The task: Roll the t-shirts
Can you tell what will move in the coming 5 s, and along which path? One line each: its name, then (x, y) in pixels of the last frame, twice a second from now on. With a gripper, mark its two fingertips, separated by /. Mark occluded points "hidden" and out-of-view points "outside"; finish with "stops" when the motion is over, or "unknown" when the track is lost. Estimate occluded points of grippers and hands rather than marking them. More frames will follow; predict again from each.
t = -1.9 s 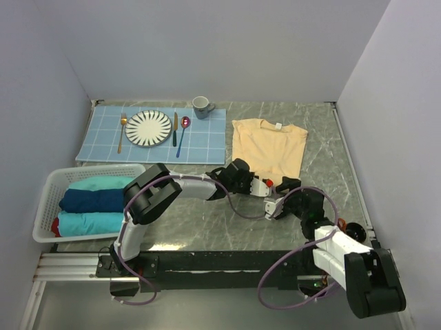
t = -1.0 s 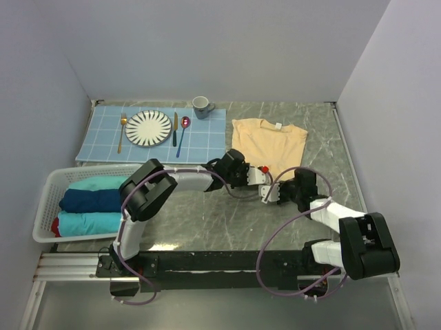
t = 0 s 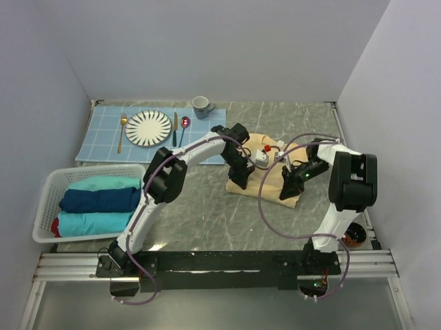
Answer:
robot's left gripper: (245, 187)/(245, 188) (248, 179)/(247, 181) (248, 174)/(248, 175) (232, 164)/(234, 170) (243, 182)/(244, 200) (252, 182)/(254, 198) (260, 181)/(260, 196) (264, 187)/(263, 190) (258, 190)/(258, 194) stops
robot's right gripper: (281, 198)/(281, 197) (281, 197)/(282, 196) (281, 194)/(281, 194) (283, 196)/(283, 196) (287, 200)/(288, 200) (288, 199)/(289, 200) (289, 199)/(290, 199) (289, 198)/(290, 199) (288, 192)/(300, 183) (299, 199)/(312, 180) (292, 211)/(298, 190)

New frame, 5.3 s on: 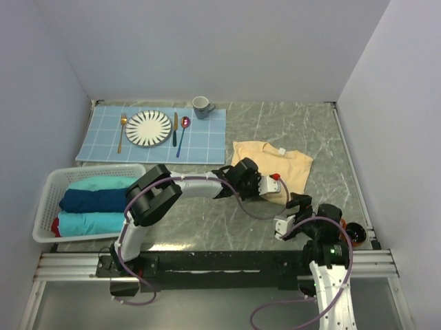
pale yellow t-shirt: (271, 173) (271, 172) (269, 174) (266, 177) (264, 184) (267, 186) (273, 187) (276, 186) (276, 185) stops
robot's left gripper: (258, 192)/(258, 196) (258, 193)/(258, 196) (257, 194)/(257, 197) (248, 191)/(248, 194) (248, 195)/(247, 197) (255, 190)/(255, 192) (259, 173)/(259, 181) (249, 154)/(249, 173) (256, 177)/(255, 195) (262, 188)/(258, 204) (260, 194)/(260, 195)
robot's right gripper: (286, 215)/(289, 194) (285, 210)/(286, 190) (284, 200)/(284, 197) (279, 204)/(279, 199) (280, 208)/(280, 205) (285, 208)/(285, 206) (290, 210)/(291, 211) (294, 212)/(295, 213) (294, 208)/(296, 209) (294, 205)/(296, 206) (292, 201)/(294, 203)

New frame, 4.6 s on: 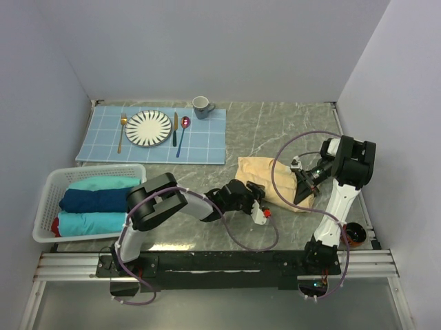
pale yellow t-shirt: (275, 183) (273, 184) (270, 184) (269, 185) (269, 185) (270, 184) (270, 184) (267, 183) (265, 184) (266, 187) (267, 189)
robot's left gripper: (264, 188)/(261, 201) (259, 195)/(258, 195) (254, 199)/(254, 199) (255, 199)/(254, 199) (255, 199)/(255, 199) (256, 198)/(256, 199) (256, 199)/(256, 199) (254, 195)/(254, 196) (248, 192)/(248, 195) (252, 188)/(251, 190) (259, 180)/(258, 182)
robot's right gripper: (294, 204)/(296, 205) (289, 197)/(295, 202) (296, 201)/(308, 182) (301, 197)/(303, 173) (289, 209)/(289, 191) (289, 212)/(288, 192) (290, 208)/(288, 191) (289, 201)/(289, 197) (285, 203)/(285, 199) (287, 206)/(287, 204) (290, 204)/(291, 204)

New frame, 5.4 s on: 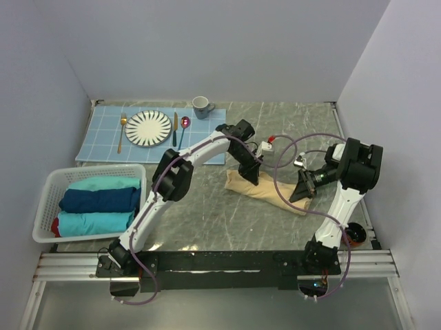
pale yellow t-shirt: (268, 191) (274, 195) (276, 196) (276, 195) (276, 195) (268, 200) (264, 197) (264, 195) (264, 194) (264, 192) (265, 190)
robot's left gripper: (257, 181)/(256, 184) (245, 150)/(246, 161) (263, 187)/(261, 201) (275, 189)/(271, 203) (274, 194)/(273, 198) (262, 197)/(262, 202) (263, 197)/(263, 201) (265, 197)/(265, 200) (265, 196)/(265, 198) (257, 185)/(259, 191) (253, 173)/(254, 186)
robot's right gripper: (291, 202)/(291, 203) (295, 208)/(296, 209) (295, 207)/(296, 208) (295, 206)/(296, 207) (294, 206)/(296, 209) (297, 203)/(305, 196) (299, 210)/(307, 189) (289, 220)/(291, 196) (286, 208)/(288, 198) (282, 199)/(283, 196) (281, 197)/(282, 195)

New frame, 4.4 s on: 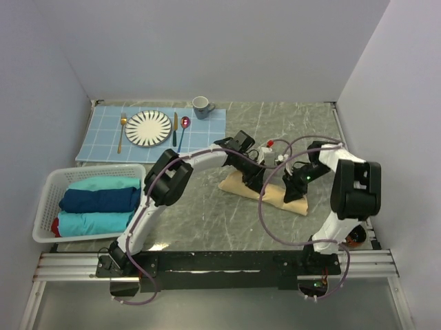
pale yellow t-shirt: (264, 193) (265, 190) (265, 188) (263, 186) (262, 186) (264, 184) (261, 177) (217, 164) (162, 149) (103, 168) (92, 177)
robot's left gripper: (262, 190)/(263, 194) (250, 164)/(252, 176) (257, 179)/(256, 194) (265, 181)/(261, 199) (272, 179)/(266, 195) (272, 182)/(266, 192) (268, 178)/(265, 183) (248, 176)/(248, 180) (180, 141)/(183, 146) (96, 157)/(98, 164) (100, 174)/(102, 180)
robot's right gripper: (285, 201)/(285, 197) (281, 197)/(282, 195) (282, 197)/(282, 196) (282, 197)/(283, 196) (282, 196)/(283, 196) (283, 195)/(284, 195) (298, 179)/(306, 174) (301, 176)/(309, 173) (299, 174)/(307, 175) stops

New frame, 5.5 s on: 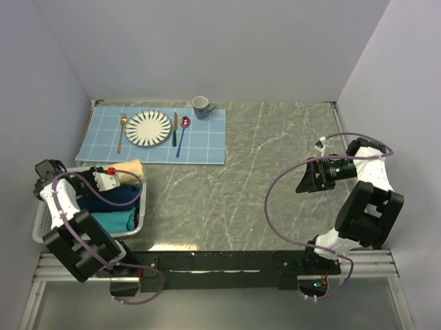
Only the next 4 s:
pale yellow t-shirt: (94, 175) (94, 171) (99, 167) (101, 166) (104, 170) (103, 173) (101, 177) stops
robot's left gripper: (102, 173)/(104, 179) (101, 165)/(103, 171) (95, 155)/(97, 160) (104, 163)/(106, 168) (112, 174)/(114, 180) (105, 173)/(106, 179) (105, 178)/(107, 186) (95, 168)/(103, 193) (100, 126)/(121, 149)
robot's right gripper: (296, 190)/(308, 190) (297, 194)/(310, 194) (296, 193)/(308, 194) (294, 194)/(305, 193) (292, 194)/(303, 194) (292, 194)/(303, 194) (291, 192)/(302, 193) (290, 180)/(299, 181) (290, 154)/(307, 149)

